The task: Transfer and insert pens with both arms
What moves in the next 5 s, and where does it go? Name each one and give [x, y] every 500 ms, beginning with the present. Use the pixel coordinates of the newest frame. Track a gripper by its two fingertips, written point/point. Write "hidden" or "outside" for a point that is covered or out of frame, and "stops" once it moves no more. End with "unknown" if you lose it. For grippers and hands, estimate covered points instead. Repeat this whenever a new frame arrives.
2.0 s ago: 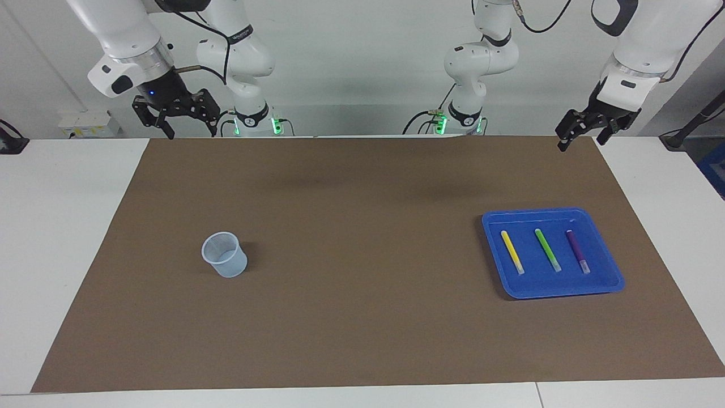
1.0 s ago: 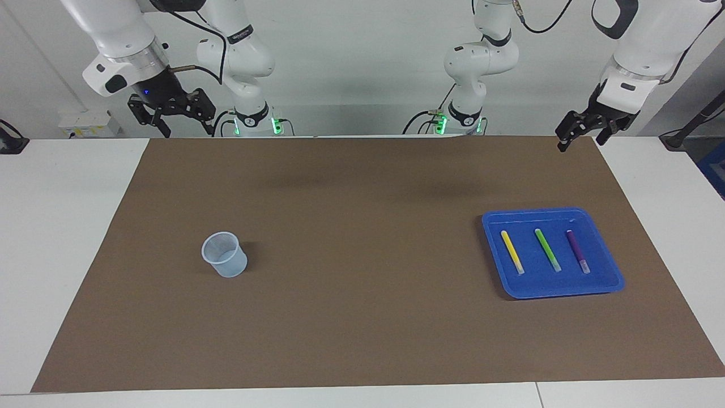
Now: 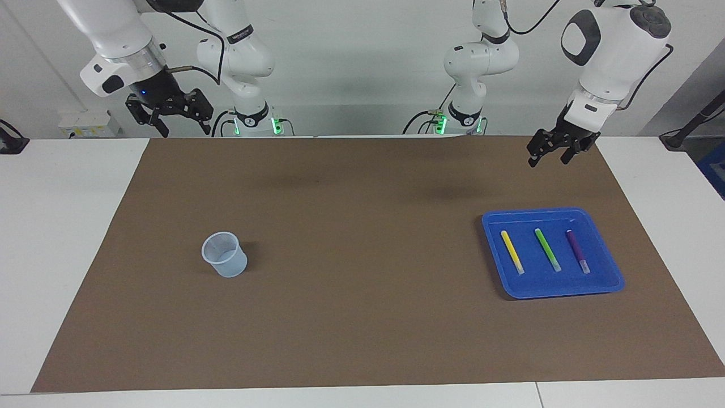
yellow pen: [512, 252] [512, 252] [512, 252] [512, 252] [512, 252] [512, 252] [512, 252] [512, 252] [516, 252] [543, 249] [555, 222]
robot's left gripper: [533, 165]/[563, 162] [530, 199]/[558, 195] [515, 234]/[539, 230] [512, 251]/[534, 246] [513, 255]/[530, 251] [507, 256]/[522, 253] [510, 256]/[522, 254] [509, 256]/[520, 254] [511, 255]/[516, 254] [541, 252]/[547, 251] [558, 222]/[563, 221]
robot's right gripper: [168, 134]/[207, 132] [169, 135]/[208, 132] [169, 135]/[208, 132] [169, 135]/[208, 132] [169, 135]/[208, 132] [167, 136]/[206, 133] [161, 127]/[202, 124] [163, 125]/[204, 120] [171, 128]/[211, 120] [202, 150]/[238, 140] [250, 155]/[284, 146]

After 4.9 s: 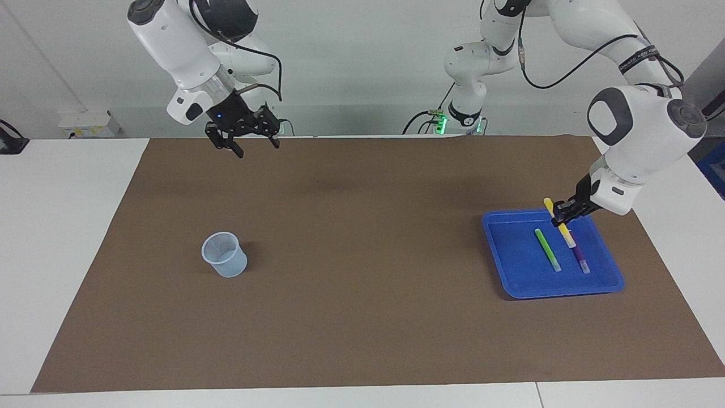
yellow pen: [560, 223] [518, 215] [472, 207] [433, 202] [409, 197] [394, 192] [386, 188] [387, 189] [387, 189] [386, 189] [360, 192]
robot's left gripper: [556, 224]/[562, 223] [522, 218]/[526, 215] [472, 209]/[474, 204] [430, 207]/[430, 202] [407, 203]/[407, 197] [391, 197]/[392, 192] [385, 194]/[386, 189] [386, 194]/[387, 189] [387, 194]/[388, 189] [386, 195]/[387, 188] [399, 203]/[403, 179]
robot's right gripper: [245, 155]/[278, 146] [291, 158]/[321, 149] [329, 165]/[357, 158] [354, 166]/[382, 158] [366, 176]/[394, 168] [369, 179]/[395, 170] [372, 183]/[390, 177] [375, 184]/[385, 181] [376, 185]/[382, 182] [377, 184]/[383, 182] [358, 187]/[364, 185]

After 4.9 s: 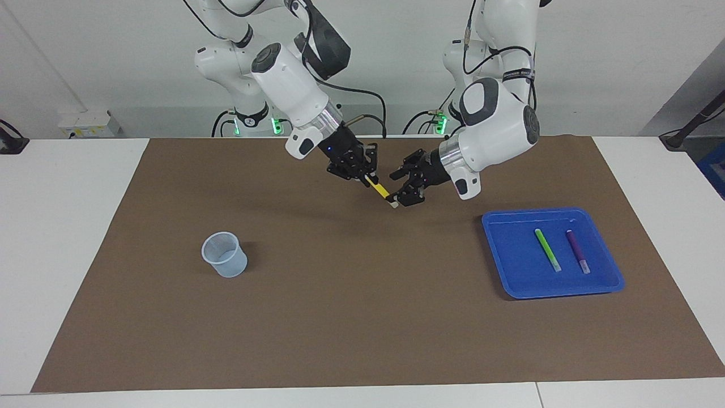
yellow pen: [381, 189] [297, 202] [231, 218] [209, 232] [212, 245] [215, 250] stops
robot's left gripper: [390, 200]/[393, 180] [419, 199]/[433, 180] [459, 207]/[486, 201] [499, 225]/[532, 227] [528, 242]/[559, 245] [538, 254]/[563, 253] [536, 250]/[558, 247] [542, 252]/[561, 248] [540, 254]/[557, 251] [545, 254]/[550, 253] [549, 255]/[553, 254]
robot's right gripper: [369, 185]/[375, 183] [301, 194]/[308, 192] [205, 210]/[213, 208] [205, 229]/[212, 227] [203, 243]/[211, 241] [186, 239]/[220, 230] [169, 201]/[209, 193] [182, 185]/[221, 176] stops

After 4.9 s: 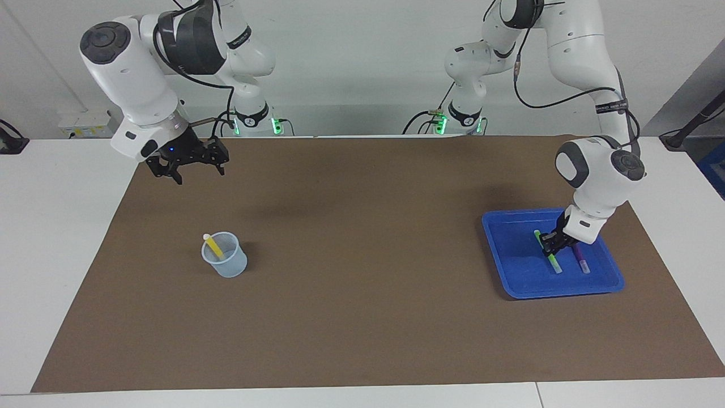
green pen: [547, 252] [547, 247] [510, 225] [474, 211] [438, 201] [418, 198] [402, 195] [396, 194] stops
robot's left gripper: [547, 255]/[552, 254] [546, 251]/[550, 250] [512, 229]/[515, 228] [473, 215]/[475, 211] [437, 207]/[438, 202] [417, 204]/[418, 199] [402, 202]/[404, 197] [396, 200]/[397, 195] stops
robot's right gripper: [182, 181]/[221, 173] [184, 181]/[223, 172] [221, 178]/[256, 170] [290, 176]/[322, 170] [337, 180]/[367, 176] [370, 188]/[401, 183] [378, 186]/[407, 182] [386, 190]/[401, 188] [384, 191]/[397, 189] [385, 191]/[391, 191] [385, 191]/[391, 190]

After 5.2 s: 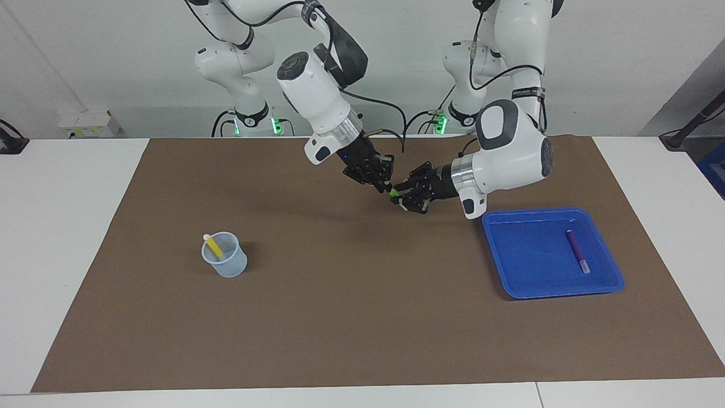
green pen: [392, 193] [359, 203] [290, 218] [222, 228] [207, 231] [215, 239] [225, 243] [223, 244] [217, 250] stops
robot's left gripper: [393, 202]/[396, 191] [415, 210]/[423, 184] [446, 210]/[464, 193] [470, 213]/[493, 199] [504, 227]/[532, 220] [524, 235]/[555, 231] [550, 254]/[578, 251] [572, 259]/[601, 257] [568, 260]/[595, 258] [565, 257]/[590, 256] [573, 258]/[579, 257]
robot's right gripper: [383, 191]/[389, 190] [349, 201]/[356, 200] [281, 218]/[288, 217] [210, 226]/[217, 223] [197, 228]/[204, 226] [205, 235]/[212, 233] [205, 236]/[223, 231] [189, 222]/[226, 212] [181, 191]/[221, 182] [186, 187]/[226, 177] [191, 186]/[231, 177]

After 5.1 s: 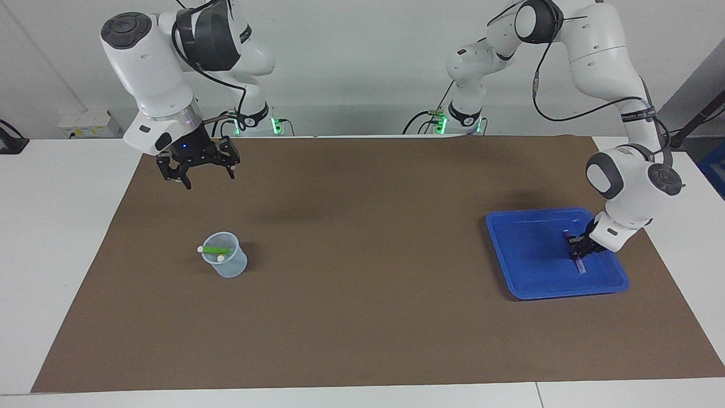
purple pen: [574, 252] [569, 244] [561, 240] [546, 220] [512, 193] [476, 175] [450, 175] [432, 178] [413, 181] [393, 185] [394, 186]
robot's left gripper: [574, 258]/[579, 257] [567, 250]/[572, 250] [560, 246]/[566, 246] [544, 228]/[550, 227] [509, 200]/[515, 199] [477, 183]/[480, 179] [447, 182]/[449, 177] [427, 185]/[428, 180] [411, 186]/[411, 181] [392, 191]/[393, 185] [393, 191]/[393, 185]
robot's right gripper: [191, 186]/[231, 177] [190, 186]/[230, 177] [190, 186]/[230, 177] [193, 184]/[233, 176] [207, 182]/[245, 174] [256, 174]/[290, 168] [316, 172]/[348, 167] [349, 170]/[381, 165] [362, 178]/[394, 170] [373, 178]/[405, 168] [367, 184]/[395, 175]

